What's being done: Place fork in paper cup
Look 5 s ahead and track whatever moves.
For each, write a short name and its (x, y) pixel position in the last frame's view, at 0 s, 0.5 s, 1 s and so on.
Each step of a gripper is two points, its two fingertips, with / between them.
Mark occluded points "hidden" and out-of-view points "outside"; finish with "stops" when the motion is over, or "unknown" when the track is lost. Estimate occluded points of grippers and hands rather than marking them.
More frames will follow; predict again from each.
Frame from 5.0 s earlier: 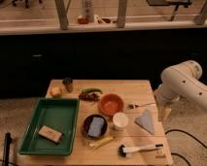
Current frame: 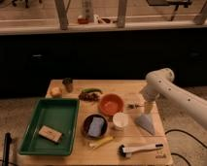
robot's right gripper: (147, 113)/(141, 95) (147, 113)/(141, 95) (147, 113)/(141, 95) (148, 112)/(142, 95) (148, 113)/(142, 96) (147, 113)/(141, 96) (145, 113)/(140, 96) (143, 113)/(139, 96) (140, 110)/(137, 98) (138, 105)/(138, 102) (139, 105)/(139, 104)

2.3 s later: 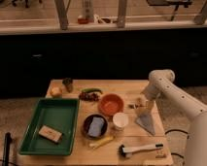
robot's right gripper: (148, 113)/(142, 96) (146, 113)/(140, 96) (143, 113)/(139, 96) (141, 112)/(137, 96) (138, 107)/(137, 101) (139, 105)/(138, 104) (139, 105)/(139, 104) (140, 105)/(140, 104) (139, 102)/(138, 101) (137, 100)/(136, 99) (137, 99)/(136, 98)

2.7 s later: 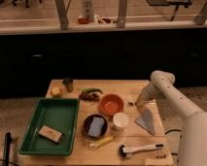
metal fork: (140, 103) (140, 104) (139, 104) (138, 104) (137, 105) (137, 105) (136, 106) (135, 106) (134, 107) (134, 107) (133, 108)
robot's right gripper: (139, 105)/(139, 104) (139, 105)/(139, 104) (140, 104)/(140, 103) (138, 101)/(138, 100) (136, 99)/(136, 98) (137, 99)/(136, 98) (136, 100)/(135, 99) (135, 102)/(134, 101) (133, 105)/(132, 104) (128, 109)/(128, 108) (128, 111)/(127, 110)

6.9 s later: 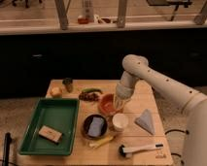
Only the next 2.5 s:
metal fork: (118, 108) (115, 116) (117, 118) (118, 118) stops
robot's right gripper: (117, 110)/(116, 109) (117, 116)/(116, 115) (119, 119)/(118, 118) (120, 120)/(119, 119) (124, 122)/(116, 117) (130, 125)/(111, 113)

